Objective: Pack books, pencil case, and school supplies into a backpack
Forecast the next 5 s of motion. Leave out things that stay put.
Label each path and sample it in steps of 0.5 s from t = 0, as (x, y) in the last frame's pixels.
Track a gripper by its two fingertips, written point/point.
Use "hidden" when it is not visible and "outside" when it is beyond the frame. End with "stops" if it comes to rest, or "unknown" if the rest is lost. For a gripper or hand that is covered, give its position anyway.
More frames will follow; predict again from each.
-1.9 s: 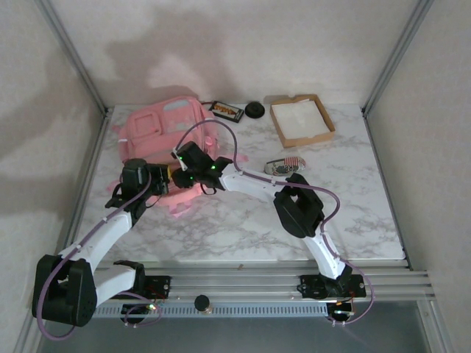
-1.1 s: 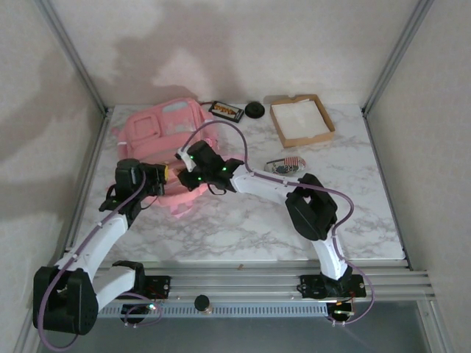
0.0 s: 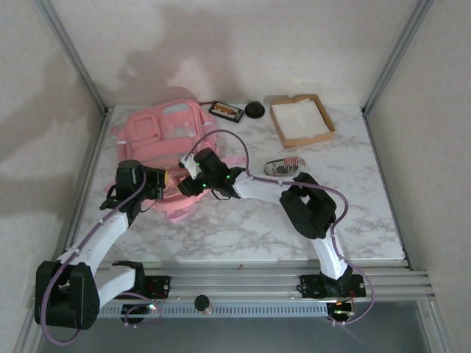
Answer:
robot's left gripper: (169, 170)/(169, 170) (169, 168)/(169, 168) (169, 168)/(169, 167) (168, 167)/(168, 167) (166, 164)/(166, 164) (164, 162)/(164, 162) (163, 166)/(163, 166) stops
robot's right gripper: (178, 183)/(185, 176) (179, 179)/(184, 173) (181, 178)/(184, 174) (177, 179)/(182, 172) (174, 172)/(178, 167) (171, 167)/(172, 166) (180, 163)/(180, 163) (172, 176)/(172, 175) (172, 177)/(175, 175) (173, 179)/(177, 175) (167, 177)/(172, 173)

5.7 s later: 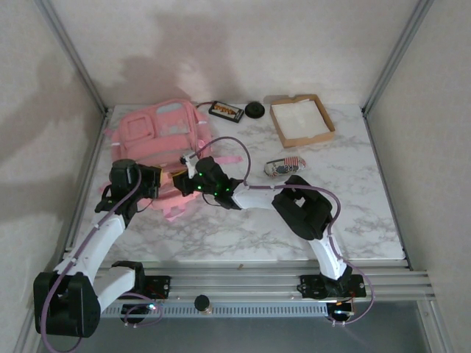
pink backpack: (163, 154) (168, 156) (171, 159) (171, 161) (171, 163) (171, 163) (170, 161) stops
robot's left gripper: (163, 168)/(163, 168) (176, 170)/(176, 170) (177, 182)/(177, 182) (171, 182)/(171, 182) (170, 183)/(170, 183) (158, 181)/(167, 174) (152, 184)/(168, 179) (152, 185)/(163, 172) (164, 183)/(164, 175) (166, 177)/(166, 177) (165, 174)/(165, 174)
robot's right gripper: (172, 174)/(173, 174) (184, 177)/(184, 177) (176, 197)/(180, 195) (184, 185)/(197, 185) (183, 175)/(200, 179) (181, 162)/(195, 167) (186, 149)/(189, 150) (184, 142)/(185, 143) (186, 146)/(187, 146) (189, 149)/(191, 149) (185, 165)/(191, 163)

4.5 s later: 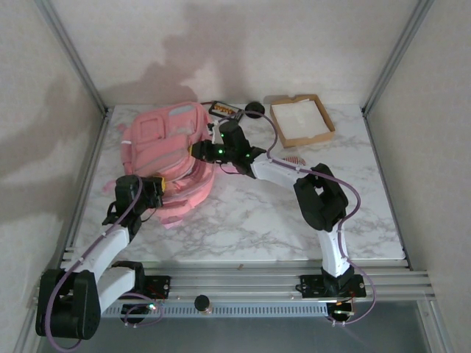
robot's right gripper: (189, 149)/(191, 149) (186, 165)/(191, 163) (172, 174)/(175, 173) (174, 182)/(177, 180) (172, 184)/(177, 181) (172, 182)/(177, 178) (173, 182)/(180, 176) (188, 173)/(195, 168) (183, 178)/(189, 172) (175, 183)/(182, 174) (171, 182)/(177, 173)

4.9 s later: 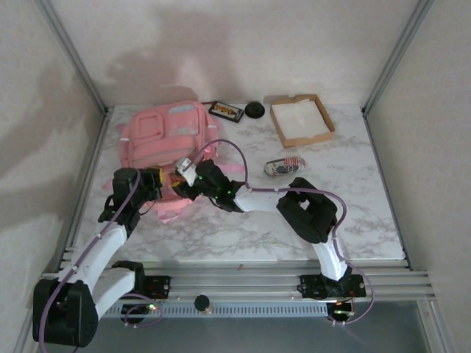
robot's right gripper: (172, 182)/(178, 174) (171, 178)/(176, 171) (174, 177)/(178, 172) (172, 174)/(174, 172) (180, 175)/(180, 175) (180, 177)/(182, 175) (179, 181)/(184, 178) (176, 185)/(183, 182) (172, 184)/(178, 182) (171, 180)/(175, 178) (170, 178)/(171, 178)

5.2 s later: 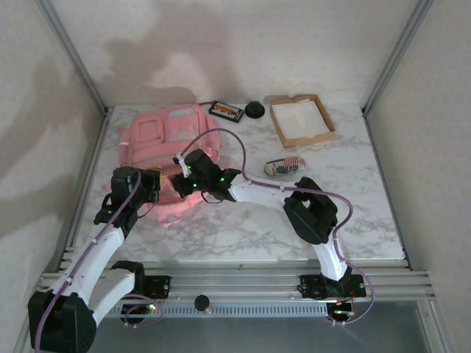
pink backpack: (169, 159) (169, 160) (164, 166) (163, 167) (160, 168) (159, 167) (160, 166) (160, 167) (159, 167) (161, 169) (175, 171)
robot's left gripper: (162, 170)/(162, 170) (160, 173)/(160, 173) (141, 180)/(141, 180) (141, 180)/(141, 180) (148, 193)/(150, 182) (171, 199)/(172, 191) (171, 193)/(171, 193) (170, 192)/(170, 192) (166, 189)/(166, 189) (166, 192)/(166, 192) (190, 199)/(192, 193)
robot's right gripper: (173, 179)/(173, 179) (187, 180)/(187, 180) (229, 151)/(229, 151) (194, 178)/(200, 170) (186, 183)/(190, 171) (188, 189)/(190, 175) (191, 185)/(193, 170) (188, 182)/(189, 173) (192, 168)/(192, 168) (200, 157)/(200, 157) (234, 155)/(239, 150)

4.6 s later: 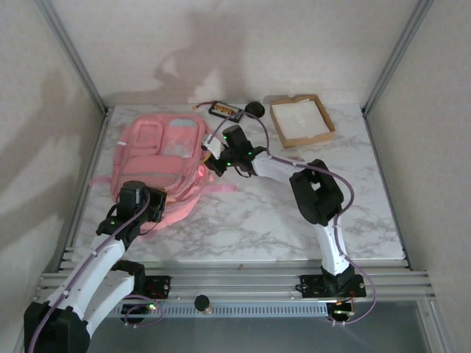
pink backpack: (161, 169) (179, 171) (183, 171) (183, 171) (184, 171) (185, 171) (189, 173) (195, 176) (202, 179) stops
robot's left gripper: (168, 192)/(168, 192) (187, 201)/(192, 190) (134, 179)/(145, 164) (136, 186)/(148, 170) (142, 188)/(151, 174) (143, 188)/(151, 175) (148, 192)/(155, 180) (162, 199)/(168, 187) (171, 199)/(175, 190) (173, 198)/(178, 189) (168, 192)/(179, 182)
robot's right gripper: (205, 159)/(205, 159) (234, 159)/(240, 153) (204, 179)/(208, 165) (204, 187)/(207, 170) (203, 189)/(205, 174) (204, 189)/(205, 181) (203, 192)/(203, 192) (213, 198)/(213, 198) (216, 205)/(216, 205) (211, 205)/(211, 205) (208, 205)/(221, 192)

